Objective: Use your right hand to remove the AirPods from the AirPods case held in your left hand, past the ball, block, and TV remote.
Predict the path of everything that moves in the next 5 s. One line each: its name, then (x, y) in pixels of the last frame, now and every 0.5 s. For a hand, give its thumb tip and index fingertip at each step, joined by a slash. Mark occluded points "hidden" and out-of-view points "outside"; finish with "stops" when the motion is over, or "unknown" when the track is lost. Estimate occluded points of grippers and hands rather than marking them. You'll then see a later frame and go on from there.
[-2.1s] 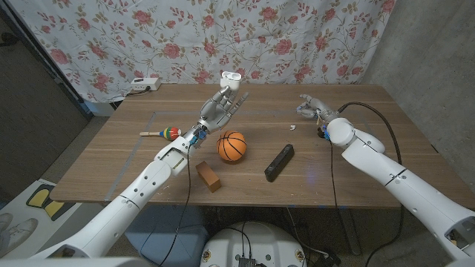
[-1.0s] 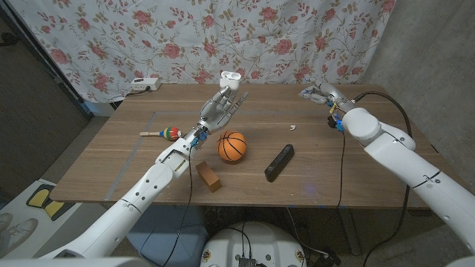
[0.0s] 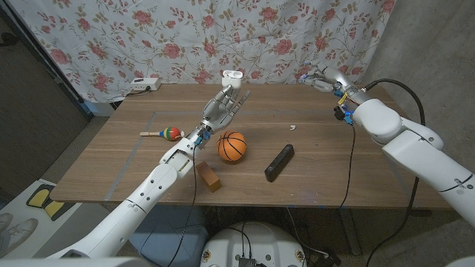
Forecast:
right robot hand: (300, 81)/(302, 76) (295, 73)/(299, 67) (286, 68)/(289, 63) (276, 67)/(279, 62) (269, 64)/(272, 59) (260, 64)/(263, 58) (254, 65)/(257, 60) (246, 69)/(249, 63) (238, 71)/(243, 65) (233, 74)/(237, 67) (231, 77)/(235, 69)

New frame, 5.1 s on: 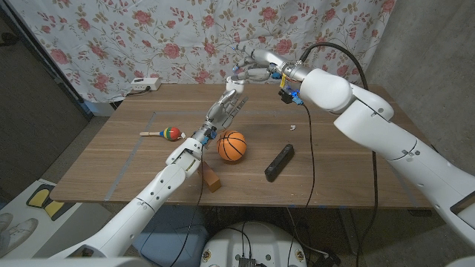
robot's right hand: (233, 74) (231, 77) (230, 77) (230, 77) (231, 79) (232, 81) (235, 82) stops

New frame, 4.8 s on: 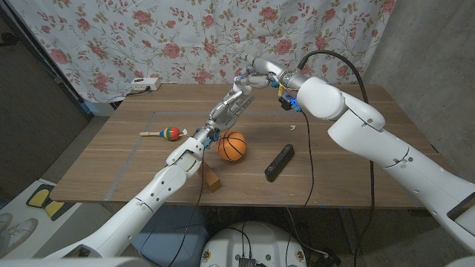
white AirPod earbud: (239, 81) (239, 80) (240, 80) (241, 78) (243, 75) (246, 71) (252, 70) (261, 73) (267, 77) (268, 84) (276, 92)
right robot hand: (238, 83)/(239, 77) (239, 83)/(240, 77) (239, 82)/(241, 76) (240, 81)/(243, 74) (242, 77)/(246, 71) (245, 73)/(249, 67) (252, 70)/(255, 65) (260, 73)/(263, 68) (266, 77)/(270, 73) (267, 84)/(272, 80) (275, 92)/(279, 88)

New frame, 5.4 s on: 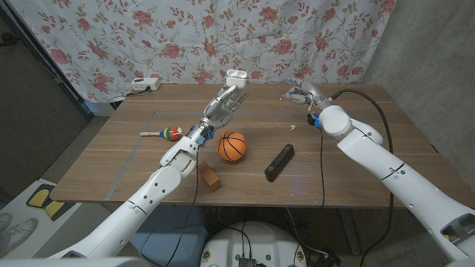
white AirPod earbud: (282, 99) (285, 107) (288, 115) (289, 120) (288, 124) (288, 127) stops
right robot hand: (282, 98)/(285, 95) (285, 106)/(289, 103) (288, 114)/(292, 111) (289, 119)/(292, 117) (288, 123)/(291, 121) (287, 126)/(291, 124) (287, 127)/(291, 125) (288, 127)/(291, 125) (288, 128)/(292, 124) (288, 125)/(291, 120) (289, 119)/(292, 112)

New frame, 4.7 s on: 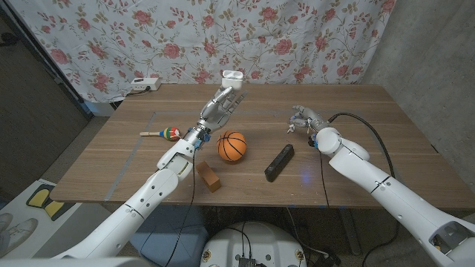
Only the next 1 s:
right robot hand: (289, 124)/(291, 119) (289, 115)/(292, 108) (289, 109)/(292, 103)

